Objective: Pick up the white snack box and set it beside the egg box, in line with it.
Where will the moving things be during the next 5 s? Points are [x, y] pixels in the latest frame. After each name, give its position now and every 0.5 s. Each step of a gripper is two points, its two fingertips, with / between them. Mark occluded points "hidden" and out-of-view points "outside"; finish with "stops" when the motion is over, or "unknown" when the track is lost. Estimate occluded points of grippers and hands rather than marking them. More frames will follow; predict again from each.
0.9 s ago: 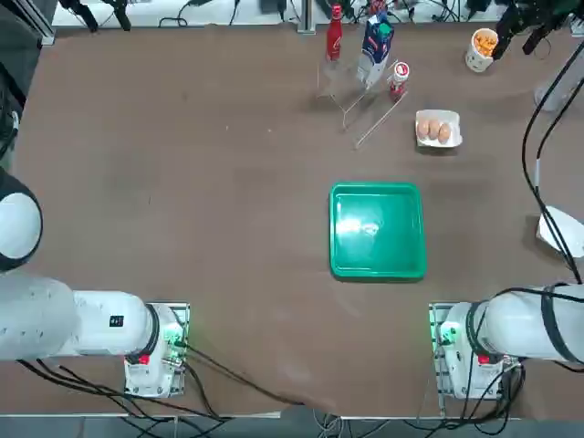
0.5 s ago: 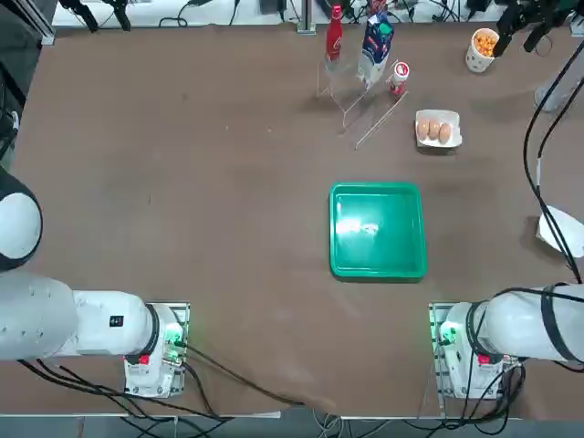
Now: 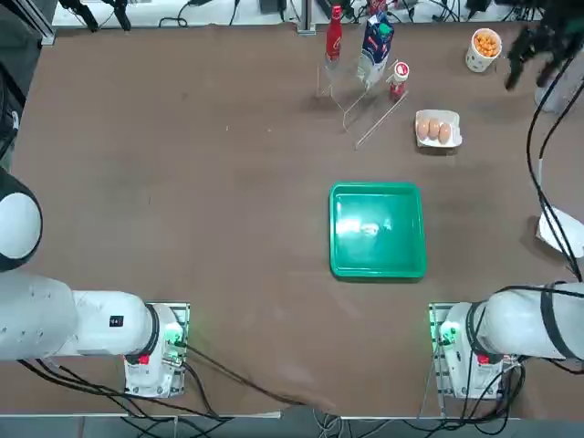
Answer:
white snack box: [562, 232] [562, 232] [562, 232] [562, 232] [563, 232] [564, 232] [561, 198] [554, 131] [525, 131] [496, 130] [493, 130]
right gripper: [509, 89]/[540, 86] [538, 146]/[568, 155] [544, 193]/[573, 205] [535, 211]/[560, 223] [536, 216]/[553, 225] [540, 220]/[549, 226] [537, 188]/[544, 193] [527, 124]/[535, 128] [502, 125]/[509, 127] [476, 126]/[483, 127] [472, 125]/[478, 127]

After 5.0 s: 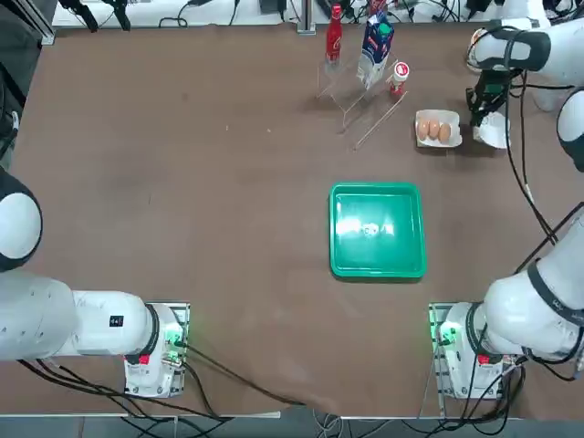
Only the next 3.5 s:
right gripper: [472, 125]/[478, 127] [470, 132]/[476, 134] [474, 118]/[488, 119] [477, 103]/[500, 104] [481, 65]/[510, 66] [484, 35]/[514, 35] outside [501, 47]/[532, 41]

